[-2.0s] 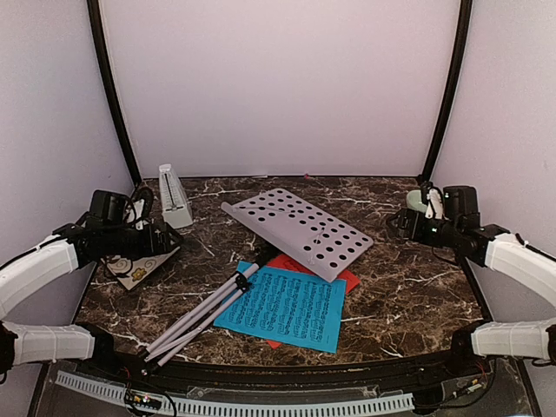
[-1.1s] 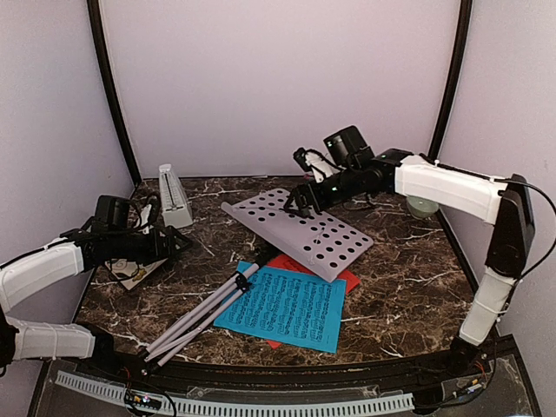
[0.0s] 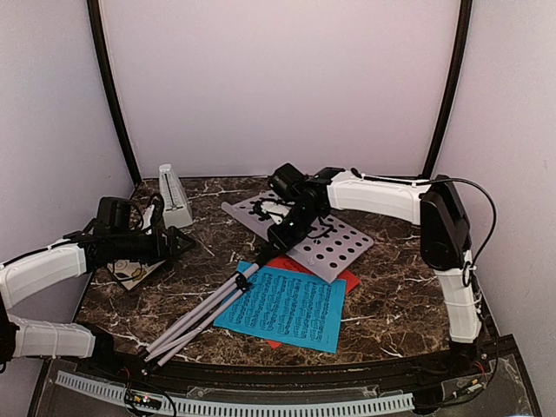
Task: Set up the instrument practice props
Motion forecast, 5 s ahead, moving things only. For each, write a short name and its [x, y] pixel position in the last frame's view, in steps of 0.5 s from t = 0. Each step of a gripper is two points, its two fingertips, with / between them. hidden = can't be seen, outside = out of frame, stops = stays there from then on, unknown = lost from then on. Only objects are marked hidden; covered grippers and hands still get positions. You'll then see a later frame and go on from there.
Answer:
white perforated music stand: [278, 248] [278, 248] [279, 234] [264, 176] [263, 104] [257, 80] [254, 80] [250, 87] [247, 90] [252, 85] [270, 76]
robot's left gripper: [175, 252]/[195, 244] [175, 251]/[195, 244] [174, 250]/[193, 242] [166, 237]/[182, 231] [165, 229]/[180, 225] [174, 210]/[192, 219] [195, 199]/[215, 212] [203, 185]/[222, 197] [208, 181]/[228, 201] [206, 171]/[228, 203] [201, 178]/[223, 201]
robot's right gripper: [272, 253]/[279, 248] [277, 247]/[278, 246] [277, 236]/[278, 235] [262, 185]/[263, 184] [263, 123]/[263, 122] [261, 86]/[262, 85] [259, 92]/[259, 91] [254, 98]/[254, 97] [250, 103]/[250, 102] [262, 81]/[262, 80] [278, 59]/[278, 58]

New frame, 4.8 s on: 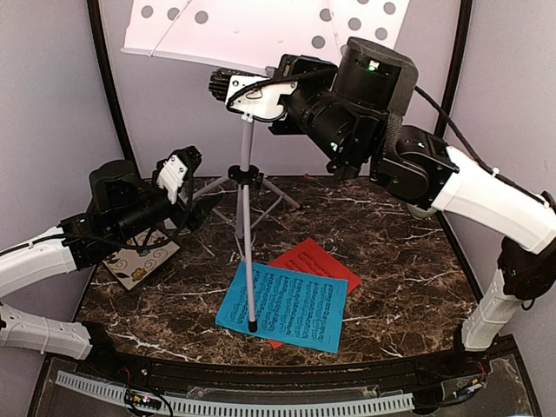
white perforated music stand: [260, 77] [287, 74] [310, 77] [320, 80] [322, 82] [322, 84] [319, 88] [315, 96] stops
blue sheet music: [285, 306] [285, 306] [285, 306] [285, 306] [266, 300] [243, 292] [230, 288] [229, 288] [218, 288] stops
red sheet music: [293, 290] [293, 290] [293, 290] [293, 290] [269, 285] [238, 279] [222, 276] stops
robot's left gripper: [196, 168]/[222, 197] [223, 211]/[238, 226] [249, 250]/[261, 260] [292, 257]/[305, 270] [279, 269]/[295, 285] [210, 269]/[227, 284] [230, 247]/[248, 264] [236, 266]/[252, 284] [208, 262]/[226, 278] [214, 248]/[233, 265] [219, 231]/[241, 251]
robot's right gripper: [270, 68]/[270, 67] [295, 60]/[295, 59] [318, 70]/[318, 69] [328, 68]/[328, 68] [331, 74]/[332, 74] [333, 76]/[333, 75] [329, 82]/[329, 81] [319, 94]/[319, 93] [318, 94]/[322, 79] [320, 99]/[334, 58] [315, 105]/[340, 51]

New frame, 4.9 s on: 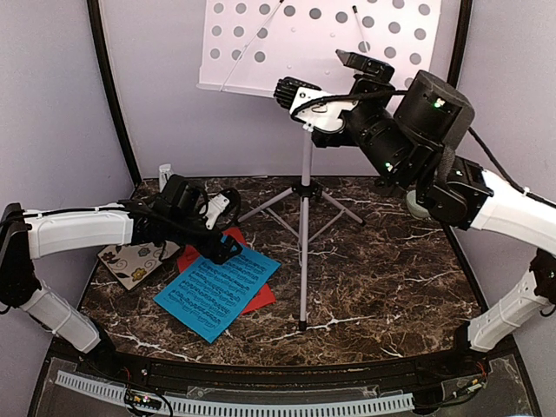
robot's left gripper: [219, 232]/[241, 251] [223, 223]/[245, 241] [229, 206]/[251, 222] [229, 207]/[250, 222] [226, 207]/[247, 221] [225, 212]/[245, 226] [225, 212]/[245, 226] [226, 214]/[246, 228] [227, 215]/[247, 229] [231, 212]/[251, 226] [216, 224]/[240, 233]
robot's right gripper: [315, 105]/[339, 51] [319, 126]/[350, 71] [314, 203]/[337, 173] [330, 169]/[350, 158] [301, 152]/[318, 142] [299, 146]/[303, 143] [299, 147]/[304, 144] [299, 151]/[304, 148] [298, 151]/[305, 147] [295, 182]/[309, 173] [306, 192]/[326, 179]

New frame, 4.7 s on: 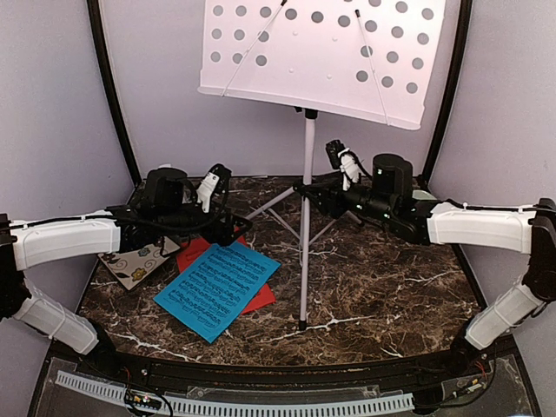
blue sheet music: [218, 288] [218, 288] [218, 288] [220, 284] [222, 280] [224, 276] [210, 253] [200, 243] [203, 263] [229, 279] [252, 262]
robot's left gripper: [230, 212]/[251, 225] [190, 248]/[215, 248] [158, 288]/[175, 271] [157, 312]/[171, 291] [169, 301]/[175, 289] [169, 273]/[170, 273] [179, 224]/[179, 224] [170, 201]/[170, 201] [184, 244]/[183, 244] [184, 246]/[184, 247] [176, 203]/[174, 227]
robot's right gripper: [302, 190]/[317, 180] [313, 180]/[335, 167] [318, 230]/[338, 219] [308, 246]/[329, 233] [304, 250]/[325, 237] [306, 246]/[327, 232] [302, 239]/[322, 221] [276, 214]/[290, 179] [233, 246]/[236, 198] [224, 260]/[223, 258] [287, 235]/[287, 234]

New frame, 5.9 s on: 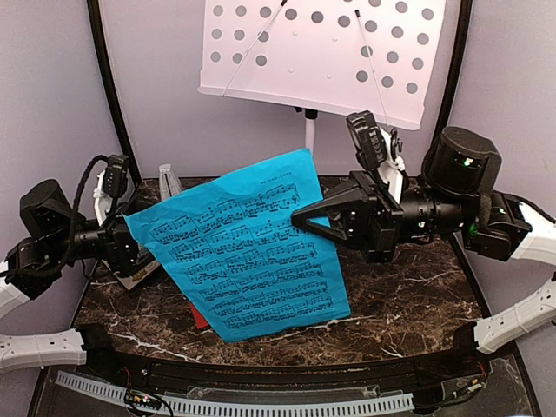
blue sheet music: [249, 247] [254, 264] [258, 285] [261, 301] [261, 299] [260, 290] [233, 258] [221, 229] [255, 211] [274, 238] [273, 251]
robot's left gripper: [184, 215]/[177, 240] [170, 198]/[169, 224] [188, 232]/[185, 263] [205, 267]/[197, 297] [213, 280]/[209, 296] [222, 286]/[222, 287] [165, 246]/[165, 246] [156, 234]/[156, 235] [182, 237]/[201, 268] [190, 246]/[205, 270] [222, 248]/[224, 276]
robot's right gripper: [293, 218]/[293, 217] [273, 230]/[273, 229] [258, 271]/[258, 270] [248, 274]/[248, 273] [249, 274]/[249, 274] [254, 277]/[257, 263] [296, 245]/[313, 212] [293, 239]/[297, 230] [309, 214]/[310, 213] [300, 259]/[300, 259] [286, 252]/[286, 251]

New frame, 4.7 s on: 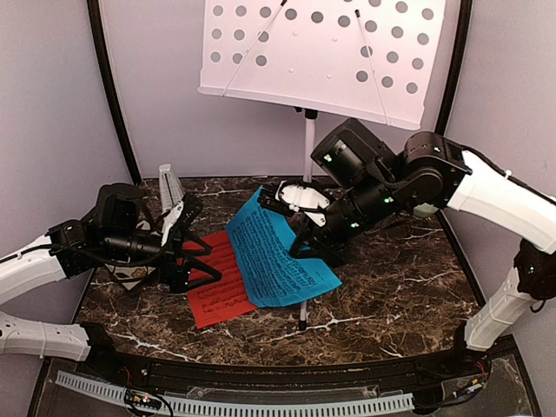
blue sheet music: [278, 254] [270, 249] [266, 249] [263, 253] [270, 271] [251, 287] [245, 283] [250, 262] [256, 224] [268, 210] [276, 204]
robot's left gripper: [211, 250]/[220, 277] [234, 264]/[234, 284] [237, 272]/[237, 273] [229, 260]/[229, 261] [198, 211]/[204, 249] [227, 244]/[223, 278] [227, 268]/[227, 269] [220, 251]/[220, 252] [215, 212]/[215, 212] [224, 198]/[224, 198] [237, 186]/[241, 201]
robot's right gripper: [292, 254]/[292, 253] [284, 250]/[284, 249] [288, 253]/[289, 252] [287, 249]/[287, 248] [295, 278]/[295, 277] [299, 287]/[299, 286] [297, 278]/[297, 277] [306, 265]/[323, 209] [331, 255]/[357, 206] [318, 226]/[328, 212] [346, 191]/[346, 190]

